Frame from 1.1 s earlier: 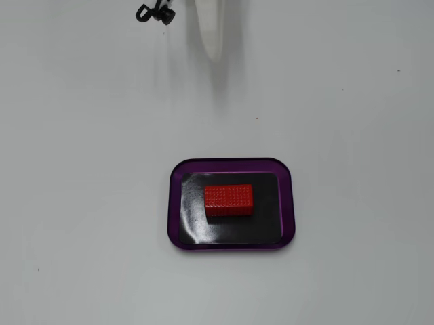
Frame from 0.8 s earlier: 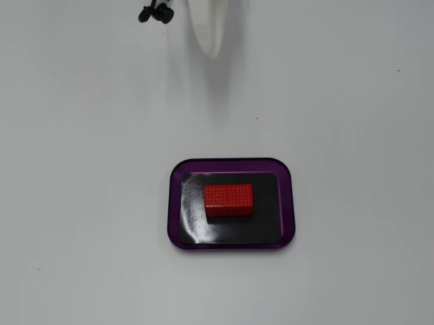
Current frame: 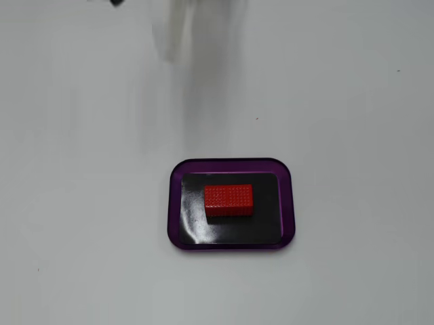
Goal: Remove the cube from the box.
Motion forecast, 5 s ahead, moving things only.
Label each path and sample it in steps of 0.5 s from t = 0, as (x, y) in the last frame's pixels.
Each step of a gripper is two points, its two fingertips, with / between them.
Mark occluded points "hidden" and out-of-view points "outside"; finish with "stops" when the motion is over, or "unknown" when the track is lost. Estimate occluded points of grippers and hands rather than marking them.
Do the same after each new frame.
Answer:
red block: (229, 200) (229, 200) (229, 200) (229, 200) (229, 200) (230, 199) (231, 198) (233, 198) (229, 179) (220, 112) (219, 86)
white robot gripper: (165, 58)/(174, 62) (261, 175)/(256, 148) (237, 215)/(235, 179) (215, 226)/(216, 181) (216, 224)/(216, 183) (222, 219)/(221, 185) (231, 218)/(230, 186) (241, 216)/(239, 188) (237, 197)/(235, 171) (229, 129)/(229, 107) (227, 99)/(227, 81)

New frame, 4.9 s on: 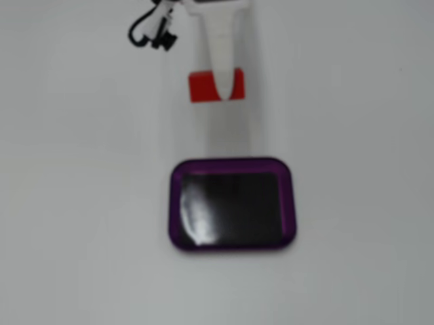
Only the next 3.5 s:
red block: (217, 85) (227, 90) (233, 96) (234, 106) (233, 114) stops
white robot gripper: (225, 99)/(225, 81) (235, 102)/(234, 84) (236, 105)/(235, 87) (224, 107)/(225, 88) (190, 76)/(197, 66) (190, 6)/(197, 8) (189, 49)/(200, 59) (198, 57)/(203, 60)

